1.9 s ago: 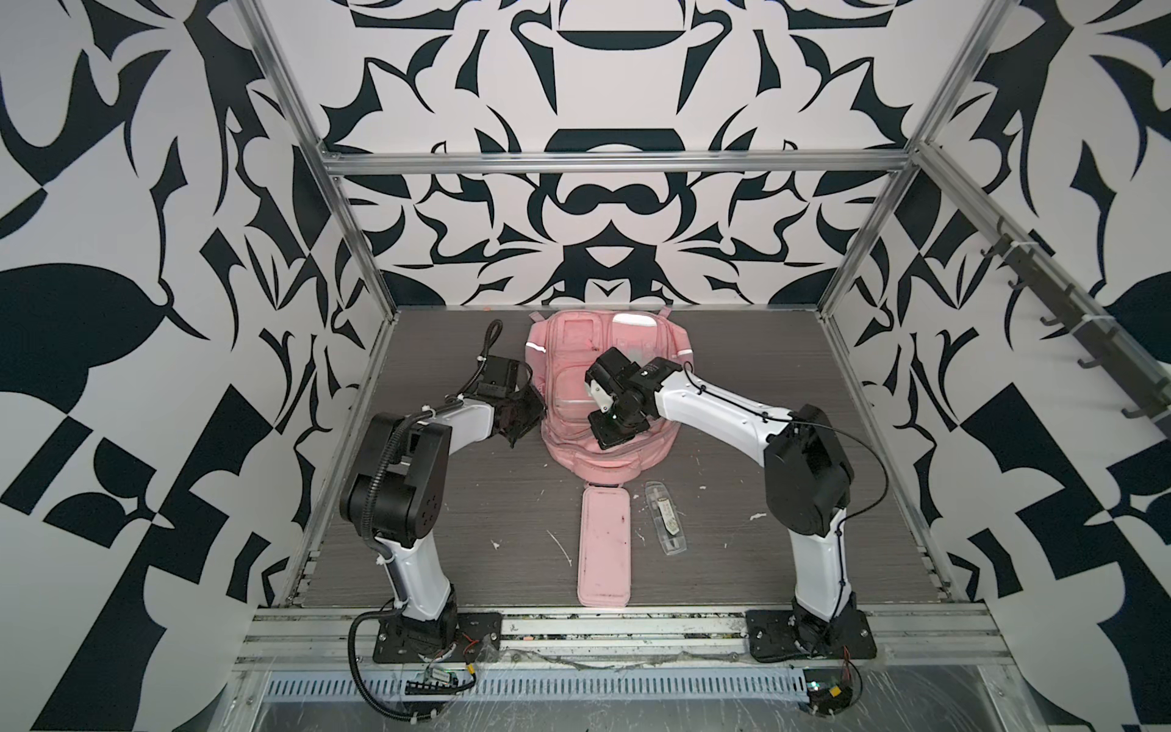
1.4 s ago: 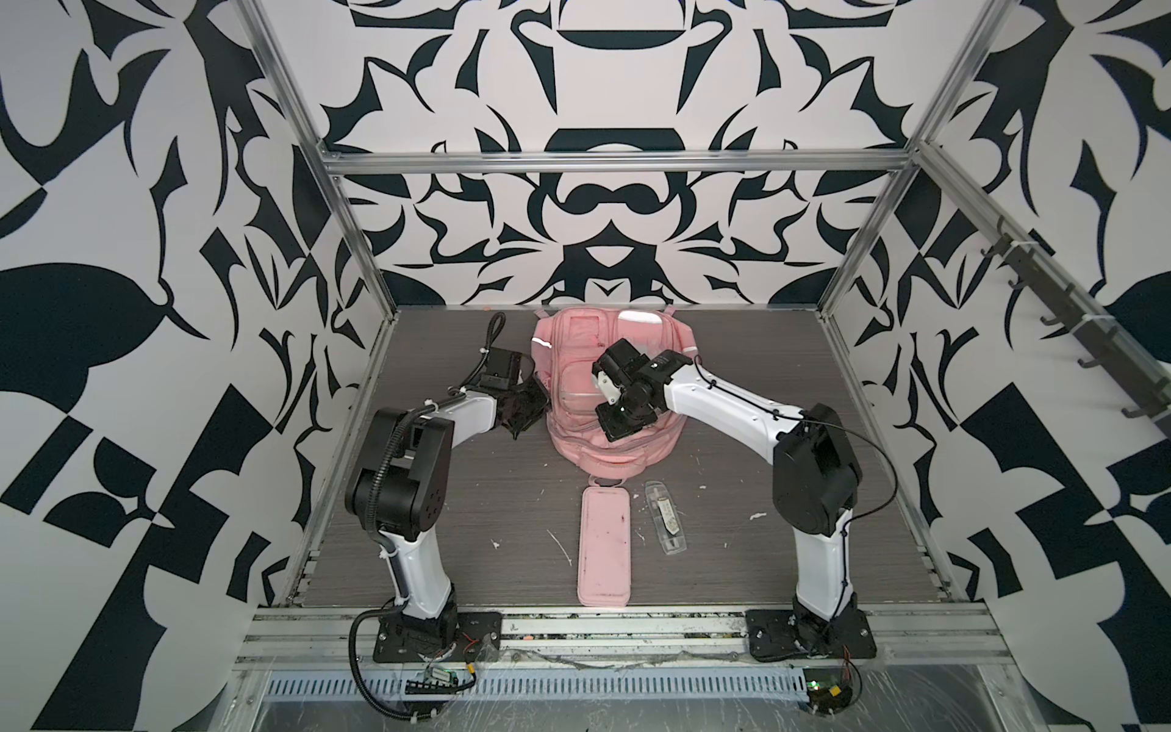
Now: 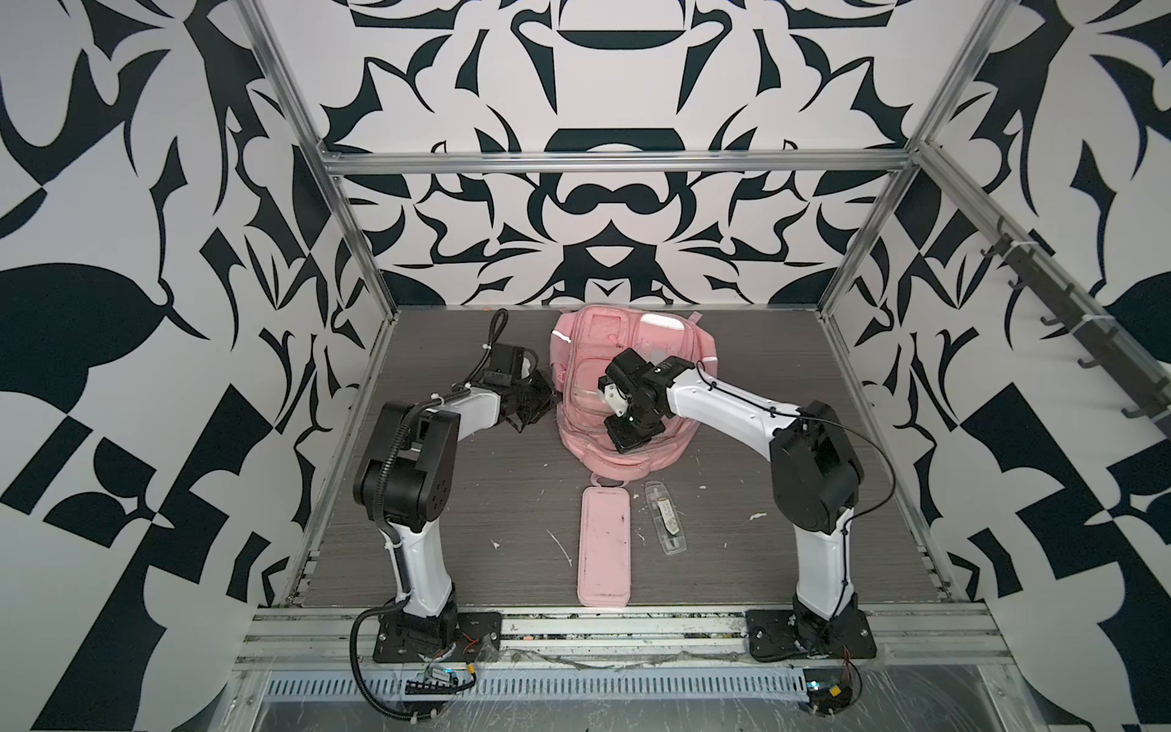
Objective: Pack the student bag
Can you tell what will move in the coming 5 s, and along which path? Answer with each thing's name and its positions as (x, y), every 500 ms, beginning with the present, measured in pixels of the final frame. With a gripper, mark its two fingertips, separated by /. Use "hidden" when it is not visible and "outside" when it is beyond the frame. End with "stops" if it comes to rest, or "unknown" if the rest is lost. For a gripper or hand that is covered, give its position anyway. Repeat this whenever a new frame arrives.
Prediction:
pink backpack: (629, 388) (630, 380) (631, 372) (631, 368) (633, 368) (635, 368) (639, 367) (642, 366) (621, 369) (580, 366) (586, 364)
robot's left gripper: (564, 398)/(564, 398) (561, 395)/(562, 395) (578, 402)/(584, 395) (590, 364)/(600, 356) (593, 384)/(603, 376) (603, 380)/(604, 379) (604, 370)/(605, 369) (607, 362)/(608, 360) (585, 365)/(587, 363) (560, 380)/(561, 378) (584, 374)/(586, 371)
robot's right gripper: (616, 448)/(618, 448) (614, 442)/(615, 442) (658, 404)/(659, 404) (659, 420)/(661, 419) (660, 417)/(661, 417) (663, 419)/(664, 419) (668, 417)/(670, 417) (628, 421)/(629, 421) (607, 418)/(609, 418) (594, 420)/(596, 419) (598, 423)/(600, 422)

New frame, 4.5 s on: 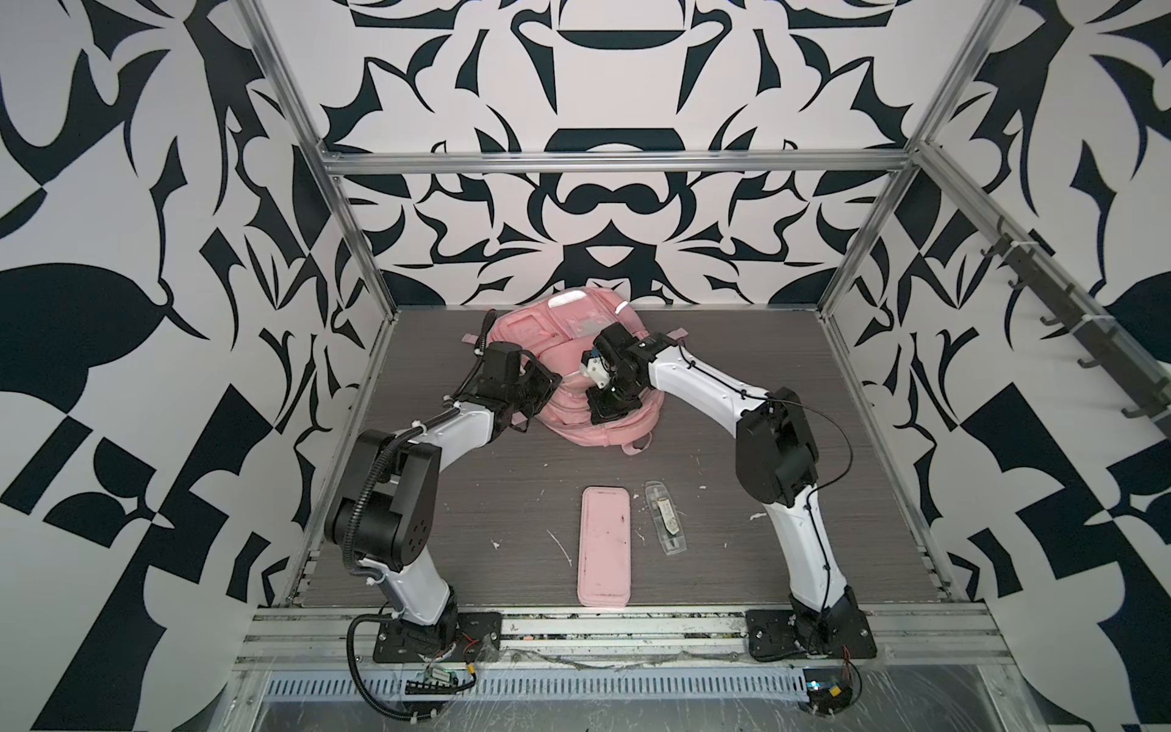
pink backpack: (580, 366) (586, 364) (591, 364) (612, 360) (620, 357) (619, 357) (618, 359) (617, 363) stops
robot's left gripper: (560, 380)/(561, 378) (584, 374)/(586, 371) (582, 378)/(591, 366) (550, 381)/(562, 367) (549, 395)/(561, 381) (542, 415)/(555, 402) (545, 417)/(556, 404) (550, 406)/(551, 406) (546, 408)/(546, 407) (534, 421)/(544, 409) (529, 429)/(545, 414)
robot's right gripper: (594, 420)/(596, 419) (598, 423)/(600, 422) (592, 412)/(593, 412) (651, 407)/(652, 406) (671, 406)/(673, 406) (670, 408)/(672, 408) (667, 410)/(668, 410) (641, 416)/(643, 416) (588, 407)/(590, 406) (584, 417)/(597, 415) (611, 444)/(627, 441)

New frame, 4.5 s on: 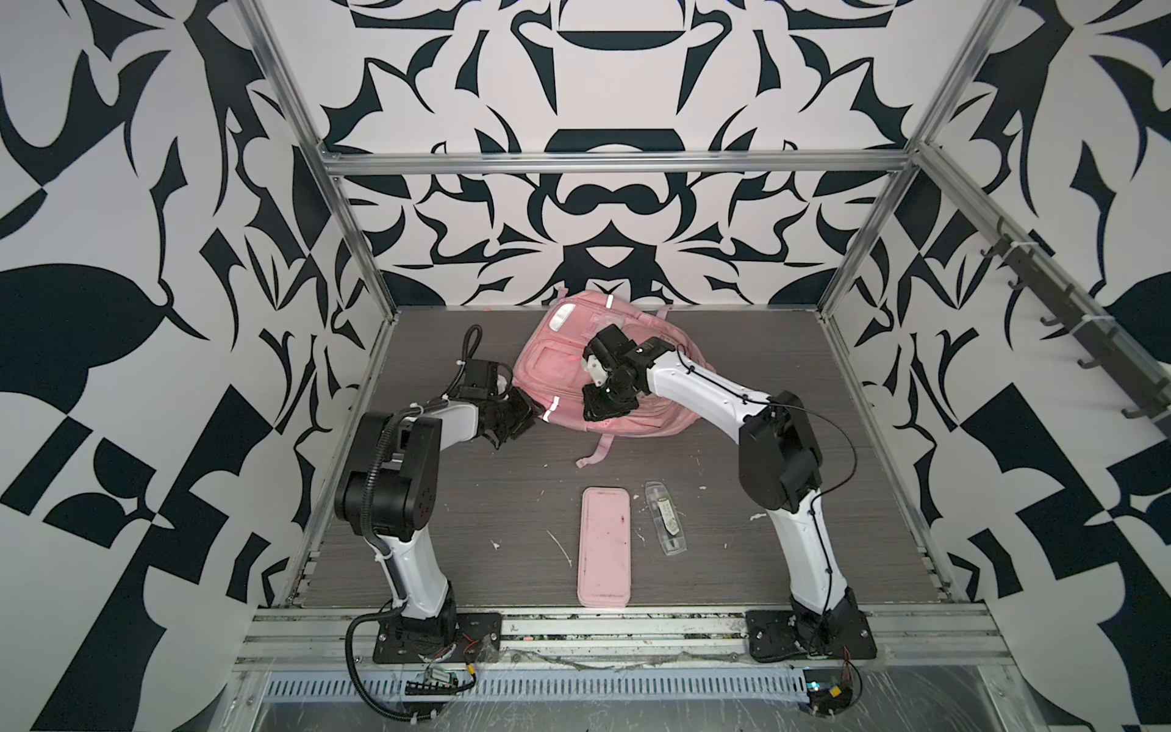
pink pencil case: (604, 545) (604, 545) (604, 545) (604, 545) (604, 545) (604, 545) (606, 544) (606, 542) (604, 538) (602, 535) (621, 487)
robot's left gripper: (534, 421)/(544, 409) (529, 429)/(545, 414) (559, 473)/(580, 463) (570, 517)/(591, 511) (576, 534)/(593, 528) (579, 537)/(589, 533) (582, 537)/(590, 533) (582, 535)/(593, 527) (582, 530)/(593, 522) (580, 526)/(591, 518) (573, 484)/(588, 478)
robot's right gripper: (584, 417)/(597, 415) (611, 444)/(627, 441) (617, 479)/(635, 479) (620, 517)/(639, 518) (612, 526)/(632, 528) (610, 527)/(629, 529) (607, 524)/(627, 528) (601, 518)/(618, 523) (600, 517)/(613, 520) (596, 515)/(605, 518) (605, 479)/(612, 482)

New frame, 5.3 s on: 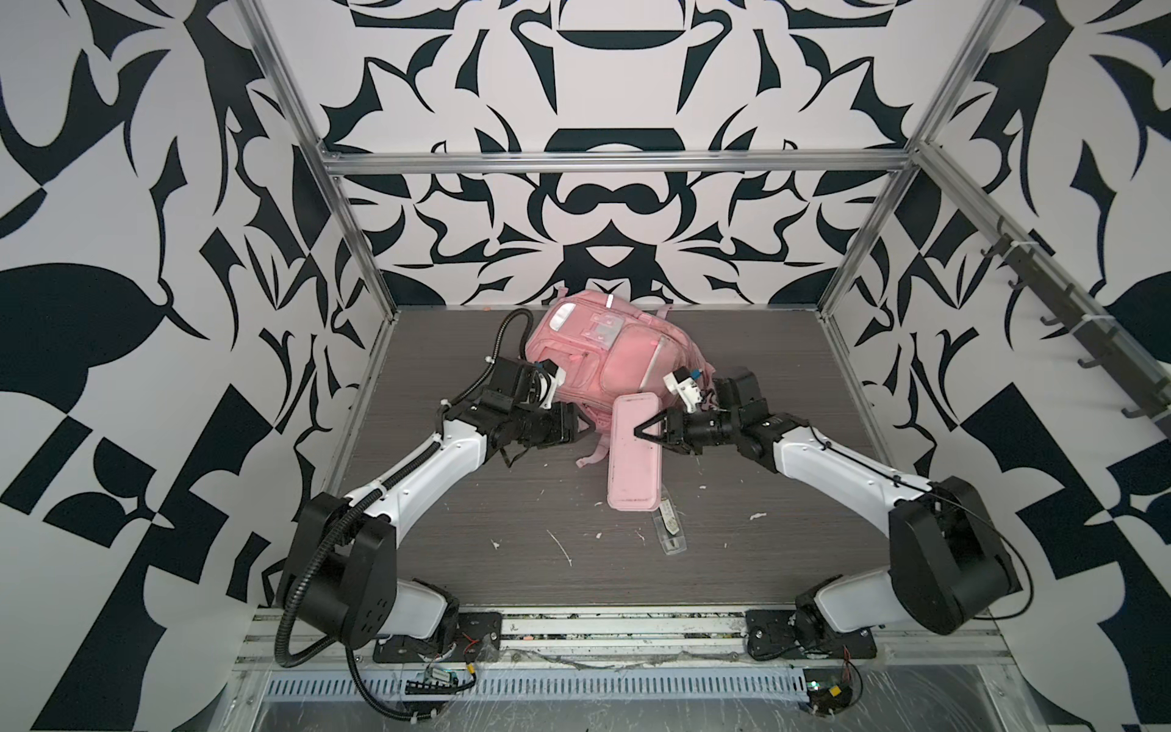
pink backpack: (613, 366) (613, 366) (613, 366) (611, 366) (608, 366) (609, 373) (621, 389) stops
pink pencil case: (635, 452) (691, 412) (725, 402) (725, 423) (725, 425) (707, 415) (671, 399) (640, 401) hidden hidden hidden
robot's left gripper: (574, 433)/(594, 428) (590, 370)/(613, 369) (645, 371)/(669, 382) (645, 382)/(663, 399) (643, 388)/(644, 389) (635, 372)/(636, 372) (624, 369)/(625, 370) stops
robot's right gripper: (636, 432)/(642, 436) (712, 365)/(717, 373) (733, 391)/(737, 401) (735, 405)/(739, 415) (734, 407)/(738, 417) (715, 400)/(719, 410) (677, 381)/(680, 390) (632, 366)/(635, 375) (615, 363)/(618, 372) (612, 359)/(624, 374) (618, 365)/(633, 379)

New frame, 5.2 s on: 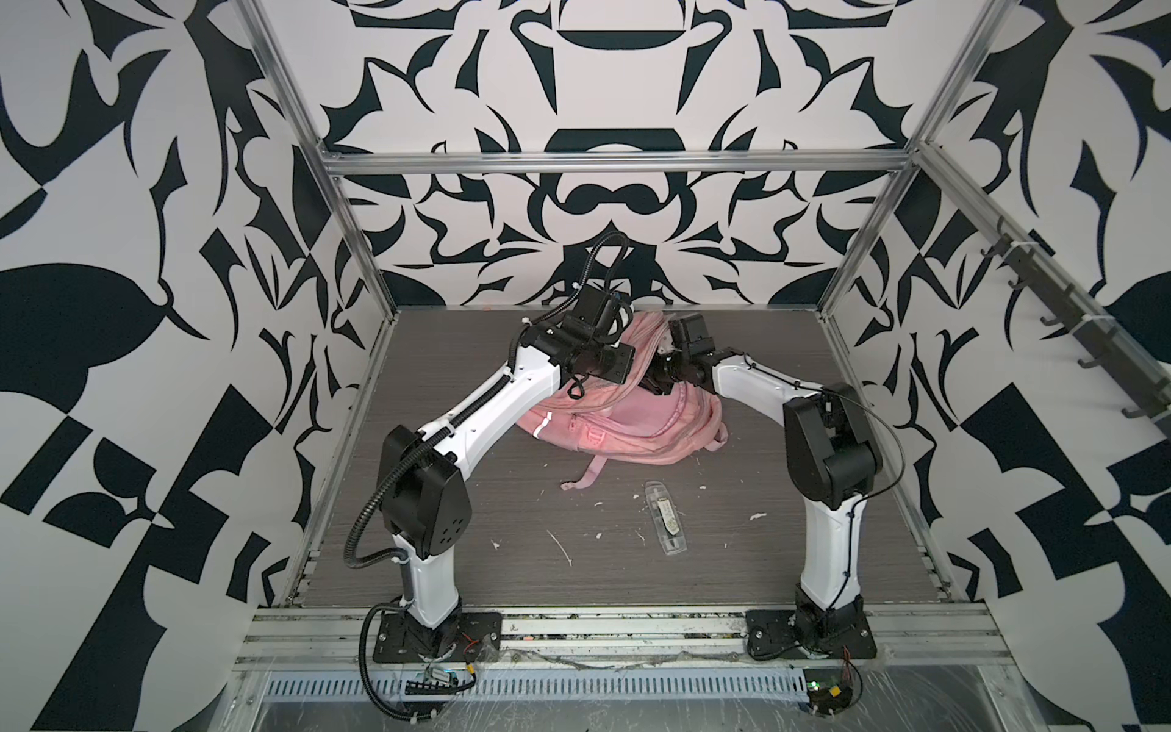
robot's left gripper: (623, 362)/(624, 363) (624, 362)/(625, 363) (633, 362)/(635, 363) (664, 366)/(676, 369) (580, 375)/(599, 374) (541, 408)/(557, 400) (546, 417)/(559, 407) (549, 435)/(562, 426) (549, 447)/(562, 437) (551, 430)/(553, 428) (565, 434)/(565, 434)
robot's right gripper: (616, 367)/(629, 379) (607, 363)/(613, 372) (634, 383)/(646, 390) (683, 425)/(697, 428) (650, 436)/(662, 436) (605, 429)/(614, 428) (589, 425)/(602, 425) (588, 420)/(602, 419) (589, 419)/(603, 418) (591, 419)/(604, 418) (602, 418)/(613, 417)

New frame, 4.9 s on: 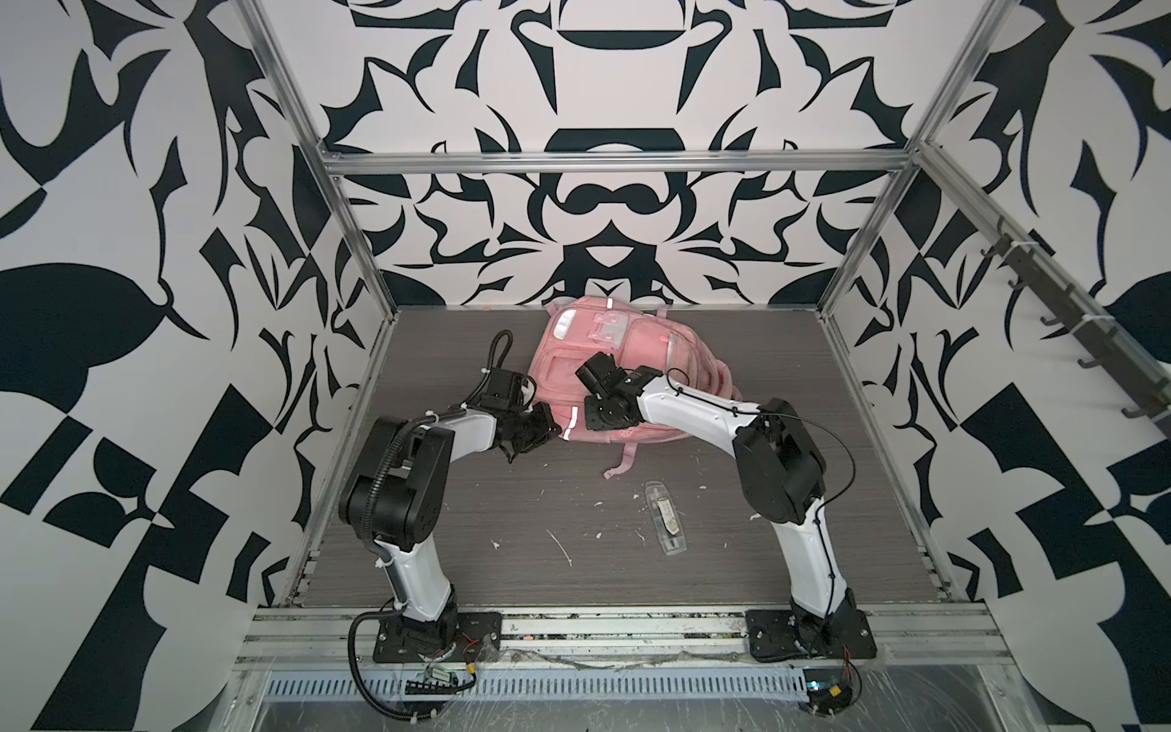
robot's left gripper: (561, 432)/(561, 432) (576, 439)/(576, 438) (579, 440)/(579, 440) (579, 440)/(579, 440) (578, 440)/(579, 440) (578, 440)/(579, 440) (574, 438)/(574, 438) (550, 434)/(551, 434) (544, 430)/(544, 429) (544, 424)/(544, 424) (541, 409)/(544, 407)
robot's right gripper: (598, 417)/(609, 417) (612, 418)/(622, 417) (619, 421)/(624, 420) (616, 423)/(622, 422) (616, 424)/(621, 423) (615, 425)/(621, 424) (616, 425)/(619, 425) (598, 436)/(601, 436) (638, 443)/(640, 443) (683, 436)/(685, 436) (677, 425)/(680, 425)

